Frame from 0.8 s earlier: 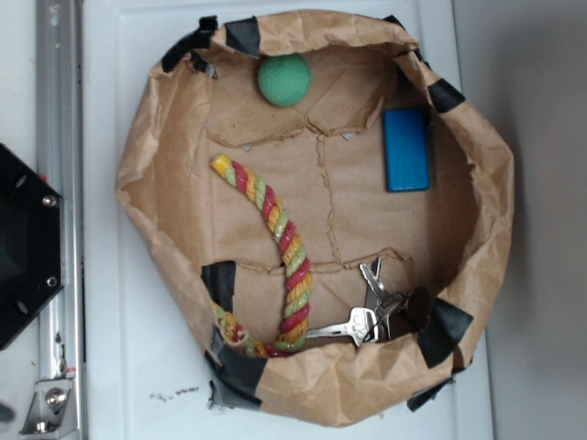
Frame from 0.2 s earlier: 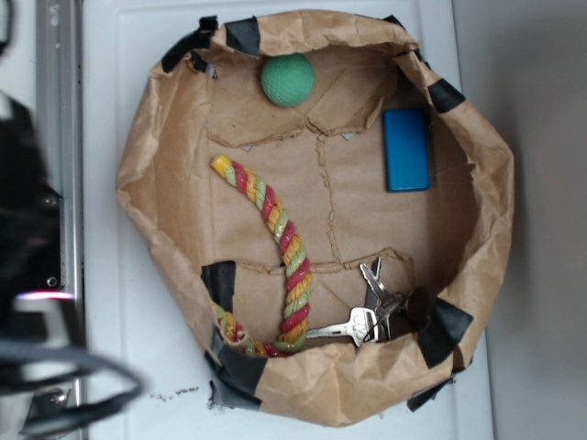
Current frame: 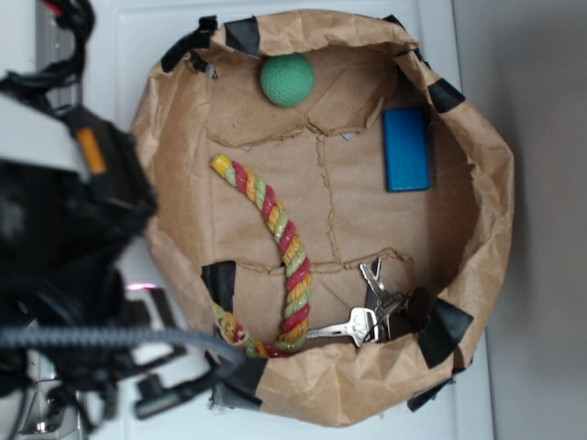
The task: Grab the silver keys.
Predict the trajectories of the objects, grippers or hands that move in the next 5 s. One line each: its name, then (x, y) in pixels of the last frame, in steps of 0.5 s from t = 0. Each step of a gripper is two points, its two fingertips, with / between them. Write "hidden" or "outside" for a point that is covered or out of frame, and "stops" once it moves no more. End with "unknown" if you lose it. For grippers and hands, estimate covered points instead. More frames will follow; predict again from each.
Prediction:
robot's right gripper: (115, 214)/(154, 343) (224, 200)/(285, 292) (254, 210)/(303, 292) (287, 235)/(333, 315) (313, 223)/(362, 296) (309, 220)/(356, 295) (310, 220)/(356, 296) (335, 238)/(379, 311) (339, 270)/(380, 343) (339, 298)/(381, 370) (355, 305)/(398, 376)

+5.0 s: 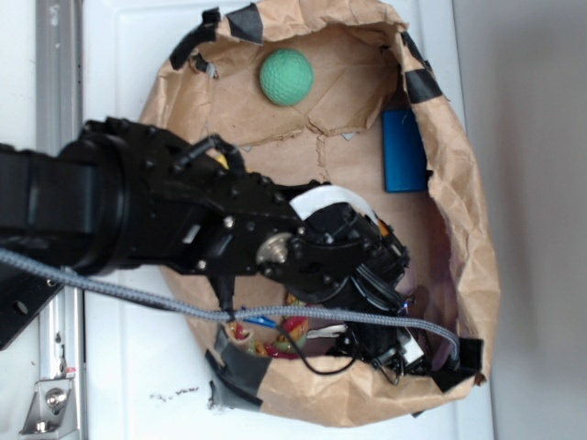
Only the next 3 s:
silver keys: (371, 310) (371, 310) (370, 307) hidden hidden (341, 159) hidden
robot's right gripper: (355, 305)/(398, 376) (362, 316)/(394, 372) (372, 326)/(388, 351) (372, 323)/(384, 342) (381, 241)/(400, 261) (334, 194)/(355, 215) (337, 205)/(356, 227)

